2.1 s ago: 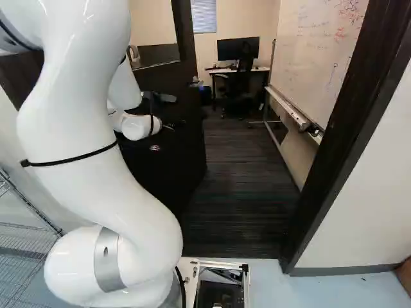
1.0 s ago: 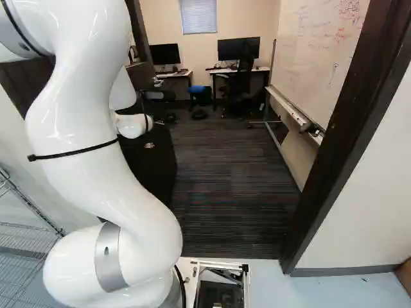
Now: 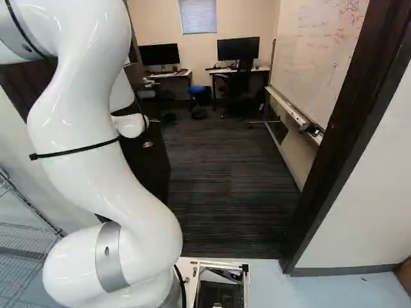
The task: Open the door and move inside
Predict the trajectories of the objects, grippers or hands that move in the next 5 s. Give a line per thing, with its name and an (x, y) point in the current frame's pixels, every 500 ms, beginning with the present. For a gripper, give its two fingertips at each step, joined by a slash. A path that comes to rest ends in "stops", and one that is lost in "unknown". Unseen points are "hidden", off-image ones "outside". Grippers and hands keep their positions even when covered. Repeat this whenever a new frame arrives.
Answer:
black two-finger gripper: (136, 116)/(171, 116) (134, 116)/(170, 116) (134, 116)/(169, 116) (134, 116)/(169, 116) (135, 116)/(171, 116) (140, 116)/(175, 117) (145, 117)/(180, 117) (151, 117)/(186, 117) (157, 117)/(193, 118) (163, 118)/(200, 119) (168, 119)/(205, 120)

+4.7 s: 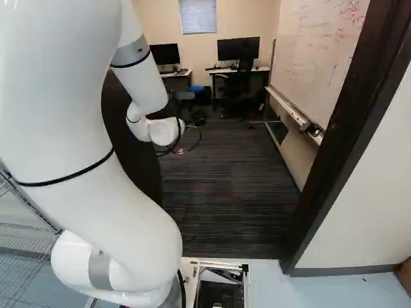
dark wooden door with window: (104, 101) (104, 101) (104, 101) (104, 101) (104, 101) (104, 101) (104, 101) (104, 101) (104, 101) (99, 106) (88, 116)
black two-finger gripper: (166, 119)/(203, 119) (169, 120)/(207, 121) (168, 123)/(207, 123) (164, 128)/(206, 128) (161, 133)/(205, 134) (157, 139)/(205, 140) (155, 144)/(204, 144) stops

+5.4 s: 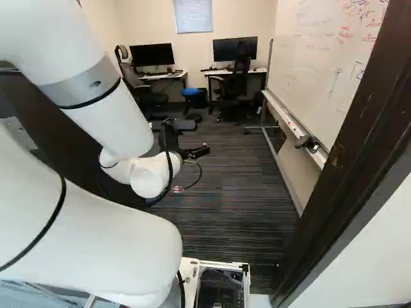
dark wooden door with window: (78, 125) (66, 142) (57, 162) (49, 180) (42, 198) (37, 216) (33, 237) (30, 259) (25, 278) (20, 295) hidden

